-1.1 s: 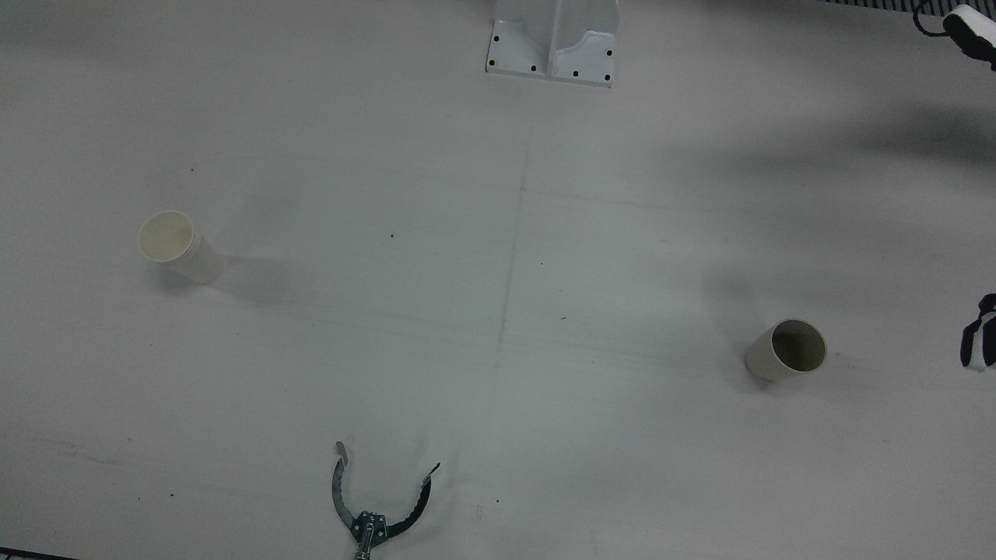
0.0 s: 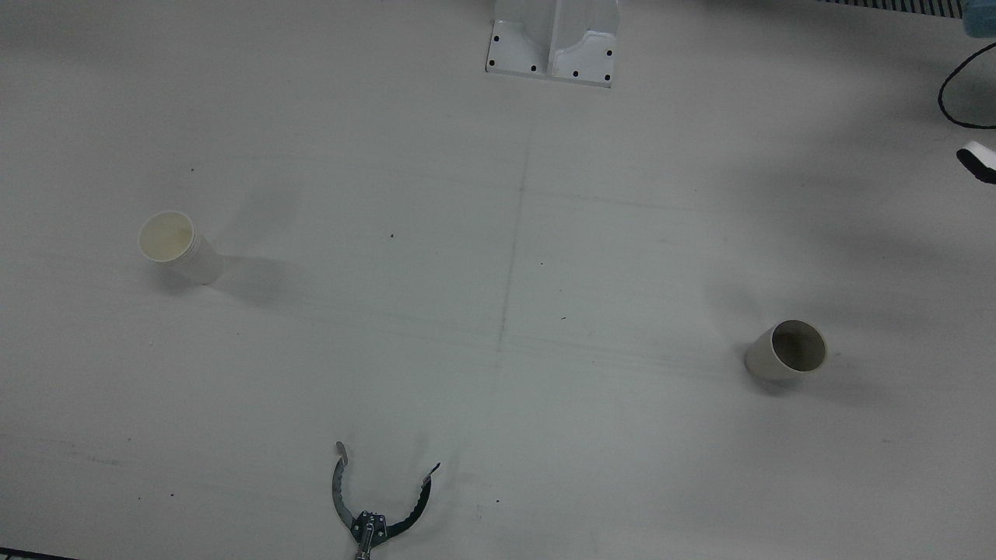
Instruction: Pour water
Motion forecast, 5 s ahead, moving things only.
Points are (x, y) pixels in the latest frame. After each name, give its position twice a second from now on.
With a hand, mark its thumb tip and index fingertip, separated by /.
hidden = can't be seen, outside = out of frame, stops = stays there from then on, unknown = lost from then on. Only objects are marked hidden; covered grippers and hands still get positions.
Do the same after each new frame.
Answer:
white cup with dark interior: (786, 352) (786, 352) (786, 352) (786, 352) (786, 352) (785, 351) (780, 348) (774, 344) (775, 337) (777, 331) (780, 324)
right robot hand: (959, 151)/(994, 352) (918, 192)/(959, 386) (877, 234)/(922, 421) (858, 265)/(898, 434) (828, 281)/(862, 442) (795, 291)/(823, 447) (774, 292)/(794, 435) (752, 294)/(765, 423) (751, 295)/(760, 395) (750, 296)/(755, 366) (749, 297)/(750, 337)

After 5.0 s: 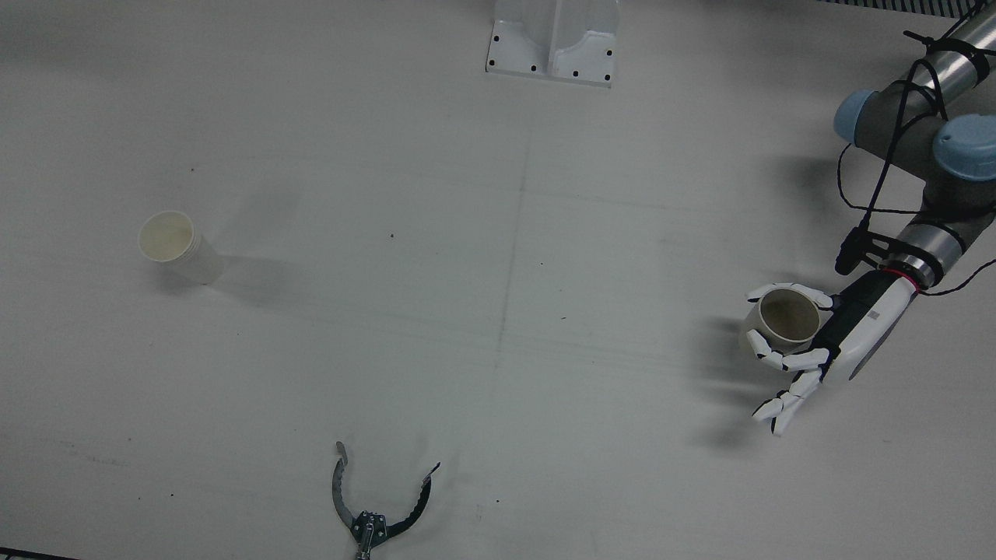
white cup with dark interior: (780, 324) (779, 297) (779, 285) (781, 283) (783, 285) (784, 286) stops
left robot hand: outside outside outside (40, 201)/(0, 316) (118, 199)/(44, 315) (199, 196)/(91, 314) (204, 188)/(87, 304) (206, 191)/(106, 292) (214, 201)/(141, 279) (223, 210)/(177, 266) (229, 222)/(194, 260)
right robot hand: (749, 297)/(750, 334) (744, 268)/(746, 308) (744, 255)/(746, 296) (747, 252)/(748, 294) (748, 253)/(750, 295) (750, 255)/(751, 297) (751, 256)/(753, 299) stops

